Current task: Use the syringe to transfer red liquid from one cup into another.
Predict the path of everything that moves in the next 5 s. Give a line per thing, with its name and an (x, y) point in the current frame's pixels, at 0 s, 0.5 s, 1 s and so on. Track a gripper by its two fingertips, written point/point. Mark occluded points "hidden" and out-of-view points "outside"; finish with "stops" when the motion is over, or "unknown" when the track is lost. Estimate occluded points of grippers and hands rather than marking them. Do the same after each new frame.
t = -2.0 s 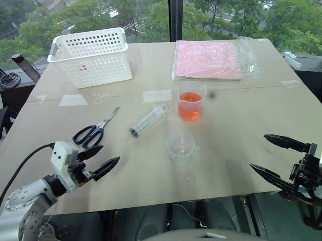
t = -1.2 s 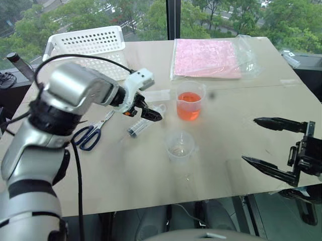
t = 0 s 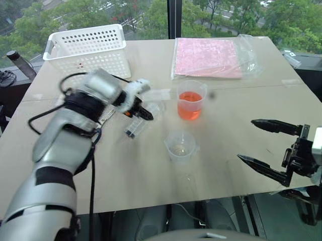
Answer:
clear plastic syringe: (142, 120) (163, 47) (178, 55) (196, 79) (193, 83) (192, 82) (191, 83) (192, 85) (193, 85) (191, 84) (187, 83)
left gripper: (144, 110)/(153, 119) (165, 38)/(171, 38) (178, 47)/(187, 50) (196, 71)/(205, 80) (194, 75)/(203, 84) (192, 74)/(201, 83) (191, 75)/(200, 84) (192, 77)/(201, 86) (193, 77)/(202, 86) (191, 76)/(200, 85) (187, 75)/(196, 84)
right gripper: (251, 121)/(237, 155) (264, 91)/(242, 115) (270, 70)/(244, 90) (271, 49)/(242, 66) (231, 42)/(206, 58) (220, 52)/(203, 62) (206, 57)/(191, 68) (205, 57)/(193, 65) (204, 57)/(197, 63) (200, 57)/(196, 61) (194, 55)/(191, 59)

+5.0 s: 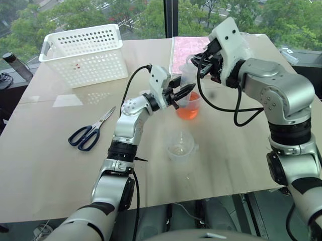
clear plastic syringe: (187, 83) (187, 80) (190, 79) (192, 78) (190, 69) (183, 55) (184, 93) (185, 113) (187, 121) (189, 124) (189, 125)
left gripper: (187, 75)/(196, 84) (186, 75)/(195, 84) (189, 74)/(199, 83) (191, 74)/(201, 83) (189, 65)/(199, 72) (183, 51)/(192, 55) (184, 89)/(192, 98) (185, 110)/(191, 124) (187, 116)/(193, 131) (189, 118)/(195, 133) (189, 119)/(196, 134)
right gripper: (194, 55)/(191, 59) (194, 51)/(191, 55) (200, 44)/(191, 52) (226, 64)/(209, 87) (252, 93)/(233, 117) (258, 103)/(238, 127) (249, 109)/(233, 135) (244, 94)/(226, 120) (214, 83)/(196, 109) (203, 88)/(191, 106) (200, 99)/(193, 106)

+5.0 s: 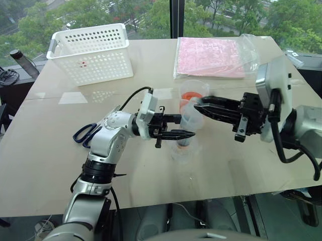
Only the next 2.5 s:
clear plastic syringe: (189, 125) (189, 127) (189, 128) (177, 98) (145, 97) (147, 118)
left gripper: (189, 119)/(196, 134) (190, 120)/(197, 134) (190, 120)/(197, 133) (179, 90)/(187, 99) (149, 88)/(155, 95) (150, 109)/(157, 116)
right gripper: (200, 99)/(193, 106) (197, 101)/(191, 108) (197, 103)/(192, 110) (208, 93)/(200, 121) (244, 122)/(231, 154) (243, 136)/(233, 172)

